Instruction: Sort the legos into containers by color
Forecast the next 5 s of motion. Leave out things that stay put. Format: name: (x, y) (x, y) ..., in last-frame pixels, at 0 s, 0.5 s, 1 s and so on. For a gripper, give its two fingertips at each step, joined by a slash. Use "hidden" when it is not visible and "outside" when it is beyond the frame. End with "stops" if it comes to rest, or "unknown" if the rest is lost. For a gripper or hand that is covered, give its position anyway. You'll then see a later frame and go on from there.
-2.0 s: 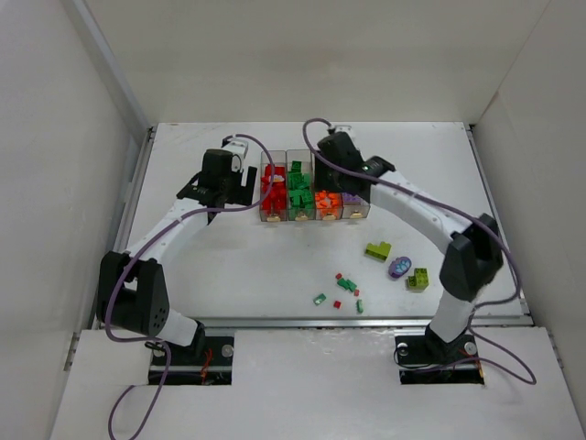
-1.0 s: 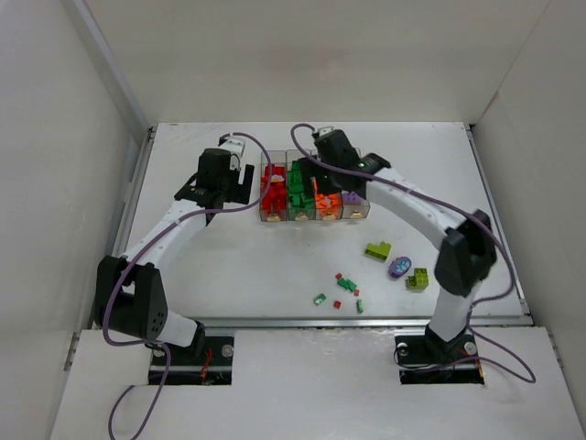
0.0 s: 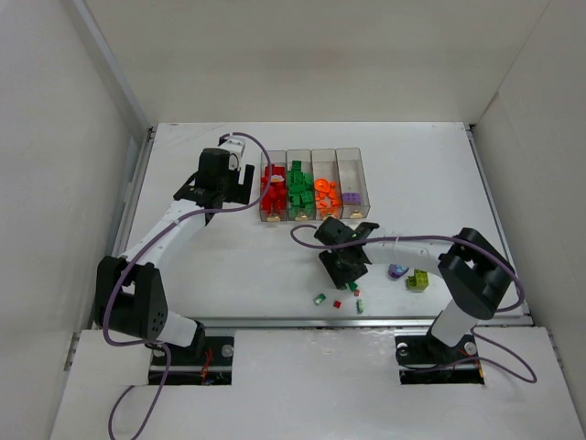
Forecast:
robot's right gripper: (338, 286)/(350, 280) (339, 284)/(346, 280) (335, 283)/(346, 277) (336, 277)/(339, 275) (315, 251)/(319, 249) (293, 169)/(302, 168) (297, 175)/(322, 170) (335, 284)/(358, 275) (344, 284)/(351, 281) (333, 257)/(336, 256) (295, 171)/(308, 169)

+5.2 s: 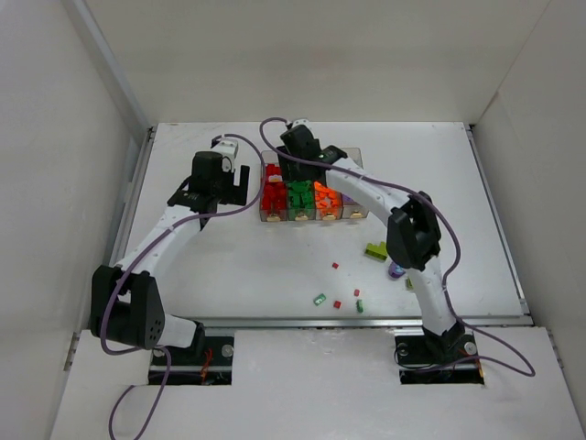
robot's left gripper: (211, 186)/(242, 191) (213, 186)/(243, 192) (215, 186)/(245, 192) (215, 186)/(245, 192) (215, 187)/(245, 193) (213, 188)/(243, 194) (227, 191)/(253, 200) (248, 198)/(270, 209) (248, 197)/(271, 208) (252, 199)/(274, 210) (243, 196)/(267, 205)
robot's right gripper: (289, 174)/(310, 170) (316, 211)/(338, 204) (326, 267)/(337, 261) (331, 263)/(331, 263) (280, 198)/(280, 198) (269, 183)/(284, 179) (287, 185)/(312, 181) (351, 278)/(372, 280) (351, 289)/(362, 291) (355, 290)/(355, 290) (292, 194)/(292, 194)

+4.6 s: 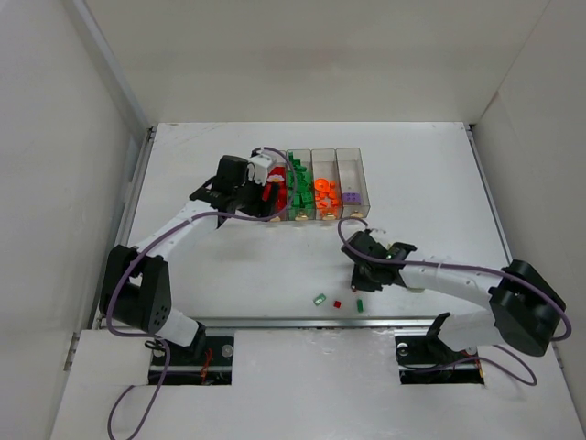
robot's left gripper: (252, 199)/(274, 210) (235, 194)/(259, 201) (221, 191)/(246, 196) (248, 195)/(266, 205) (301, 279)/(308, 300) (311, 294)/(317, 314) (321, 294)/(325, 305) (324, 293)/(326, 297) (316, 275)/(317, 280) (316, 177)/(320, 180) (303, 173)/(318, 185)
robot's right gripper: (355, 286)/(355, 286) (287, 183)/(287, 183) (271, 185)/(283, 184) (304, 191)/(326, 190) (362, 240)/(385, 248) (369, 244)/(391, 255) (369, 244)/(391, 254) (370, 244)/(393, 253) (371, 242)/(393, 251) (364, 247)/(387, 255) (351, 265)/(376, 270)

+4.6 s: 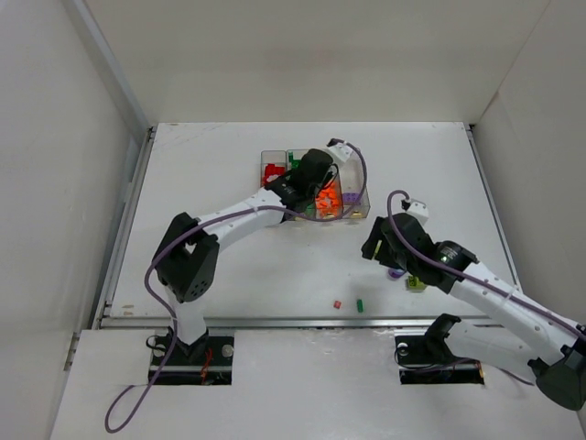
robot's left gripper: (311, 173)/(315, 176) (300, 171)/(320, 187) (284, 179)/(308, 195) (262, 191)/(286, 206) (206, 177)/(234, 183) (202, 178)/(230, 184) (197, 177)/(226, 182) (199, 175)/(228, 182) (201, 177)/(230, 183) stops
robot's right gripper: (363, 247)/(386, 254) (350, 275)/(375, 278) (353, 305)/(368, 307) (355, 303)/(357, 303) (322, 210)/(323, 210) (298, 171)/(305, 170) (330, 178)/(359, 177) (367, 249)/(396, 253) (364, 242)/(391, 246) (370, 245)/(393, 250) (380, 233)/(402, 242)

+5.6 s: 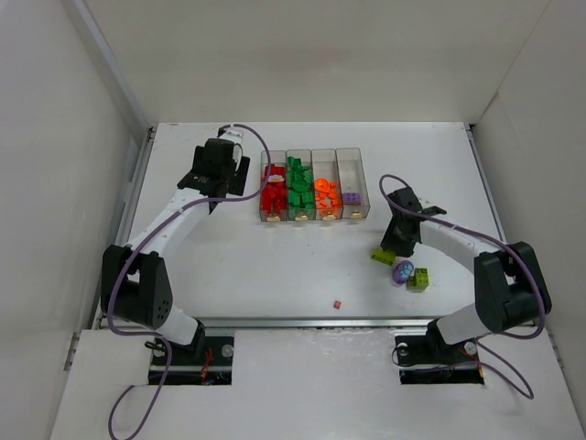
long lime green brick: (384, 255) (378, 240) (355, 206) (336, 202) hidden hidden (300, 218) (279, 210) (289, 206) stops
robot's left gripper: (204, 176)/(233, 182) (205, 175)/(234, 182) (266, 182)/(290, 199) (324, 198)/(337, 221) (331, 208)/(341, 220) (329, 210)/(334, 215) (290, 223)/(297, 227) (265, 213)/(274, 217) (274, 203)/(283, 207) (295, 189)/(304, 192) (285, 183)/(314, 187)
robot's right gripper: (386, 249)/(396, 253) (384, 250)/(393, 254) (360, 193)/(371, 194) (341, 190)/(352, 189) (338, 192)/(349, 191) (332, 193)/(343, 193) (309, 189)/(319, 189) (293, 192)/(303, 190) (295, 192)/(316, 188) (343, 197)/(370, 199) (386, 203)/(417, 212)

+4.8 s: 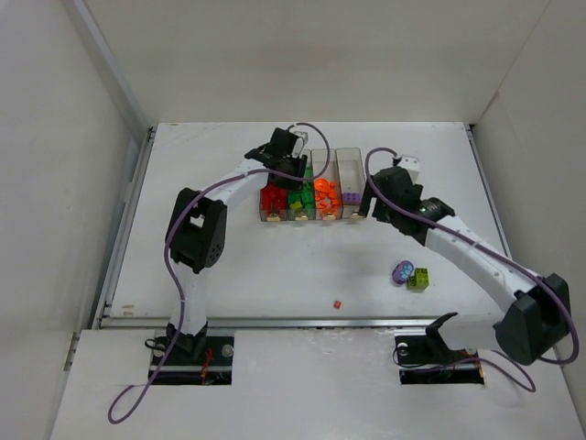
purple oval brick with blue print: (403, 272) (403, 272) (403, 272) (403, 272) (400, 272) (389, 249) hidden (344, 181) (344, 178) (343, 171) (343, 171)
robot's left gripper: (293, 187)/(302, 188) (284, 183)/(313, 187) (280, 157)/(311, 161) (251, 152)/(283, 153) (247, 155)/(278, 155) (233, 157)/(263, 154) (197, 148)/(230, 142) (174, 146)/(208, 136) (173, 148)/(207, 139) (171, 150)/(205, 140) (178, 149)/(211, 139)
robot's right gripper: (366, 205)/(395, 210) (396, 217)/(426, 229) (393, 256)/(420, 270) (392, 263)/(415, 274) (395, 267)/(408, 273) (383, 252)/(397, 257) (369, 201)/(384, 202) (345, 175)/(358, 172) (330, 174)/(353, 168) (376, 196)/(407, 204) (414, 250)/(438, 271)

